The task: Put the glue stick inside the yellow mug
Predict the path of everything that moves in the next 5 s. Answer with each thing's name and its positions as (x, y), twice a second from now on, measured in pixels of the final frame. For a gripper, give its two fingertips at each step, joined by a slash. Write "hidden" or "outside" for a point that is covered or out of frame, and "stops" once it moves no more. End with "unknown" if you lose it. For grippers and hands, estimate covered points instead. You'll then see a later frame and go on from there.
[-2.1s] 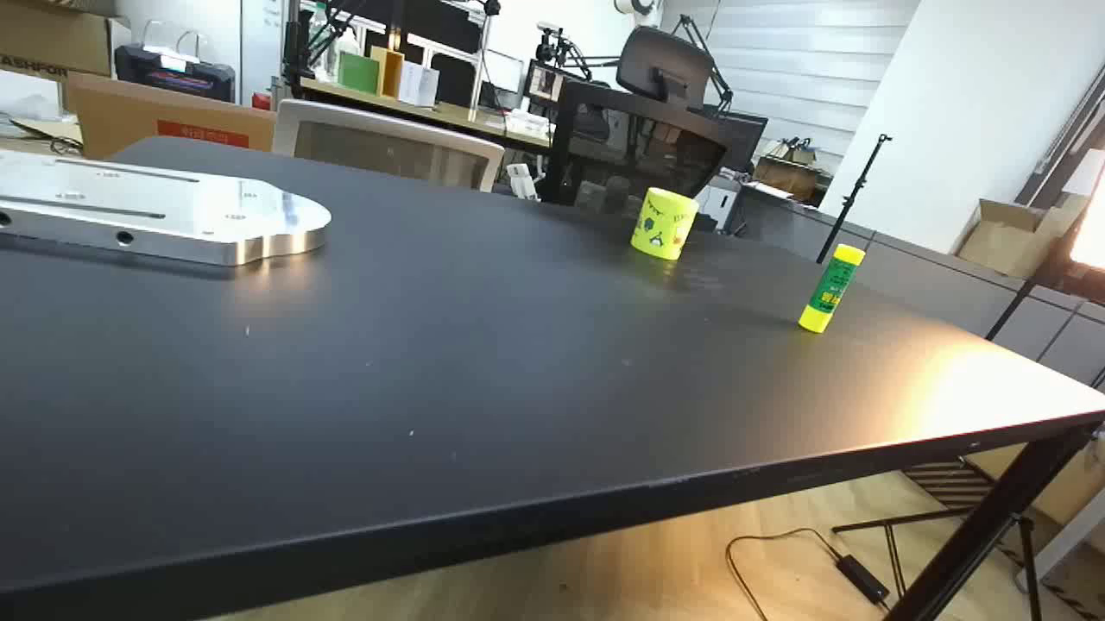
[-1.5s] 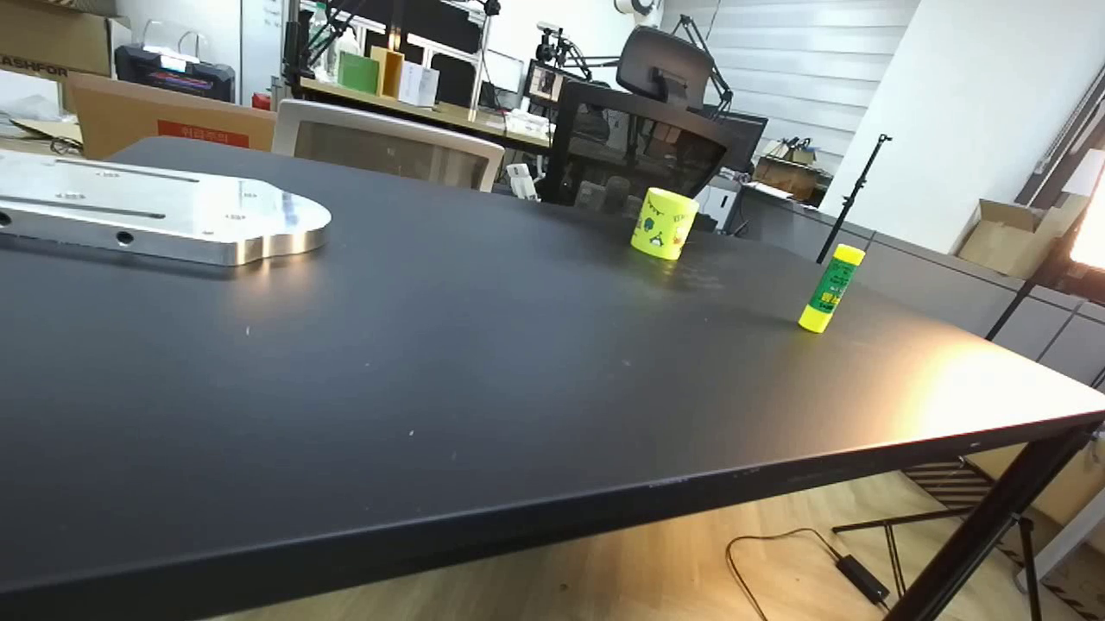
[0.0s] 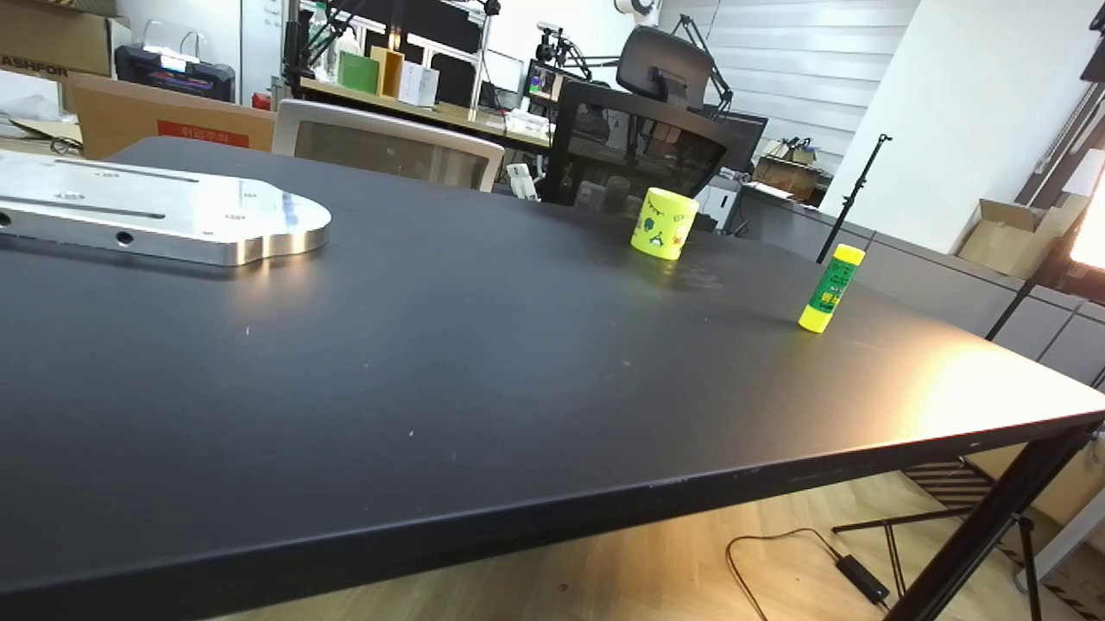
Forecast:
gripper: (1095, 79)/outside (1094, 83)/outside (1060, 84)/outside (993, 97)/(1049, 97) (925, 138)/(965, 142) (881, 184)/(914, 193) (866, 218)/(897, 230) (856, 246)/(887, 258) (849, 265)/(880, 279) (841, 269)/(869, 285) (827, 269)/(844, 283)

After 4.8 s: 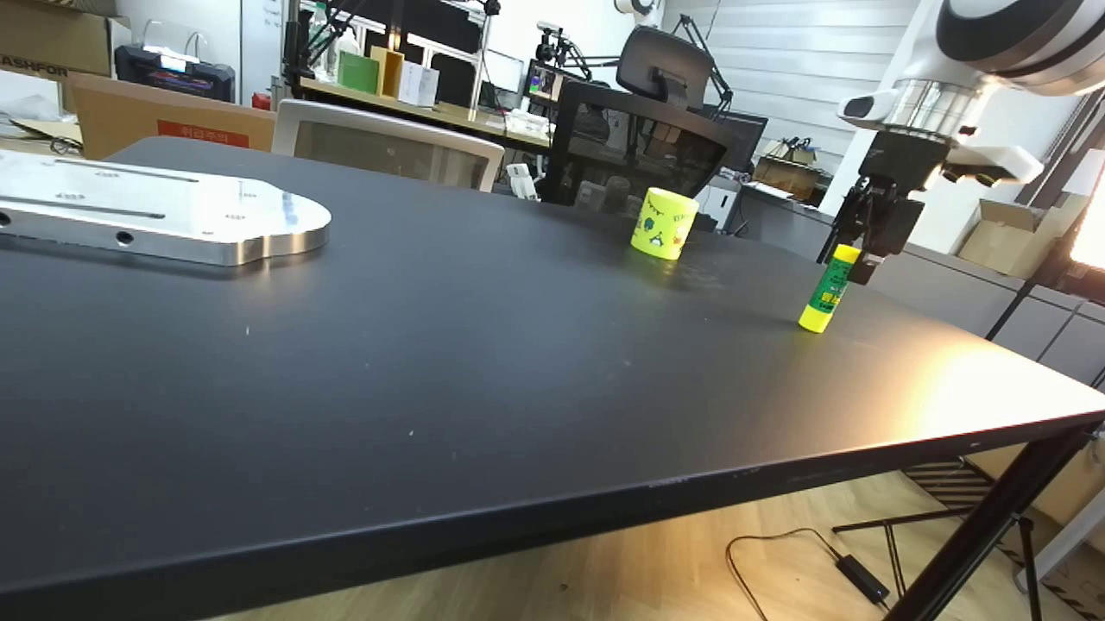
green and yellow glue stick: (831, 288) (833, 287) (846, 269) (875, 227) (893, 203) (888, 201) (847, 177) (783, 150) (720, 131) (691, 154) (684, 181)
gripper: (832, 264)/(854, 281) (826, 275)/(836, 284) (838, 264)/(844, 270) (879, 203)/(887, 206) (888, 193)/(897, 196) (888, 195)/(897, 197) (852, 163)/(857, 165) (784, 141)/(787, 143) (721, 121)/(723, 123) (689, 144)/(692, 147) (685, 176)/(689, 179)

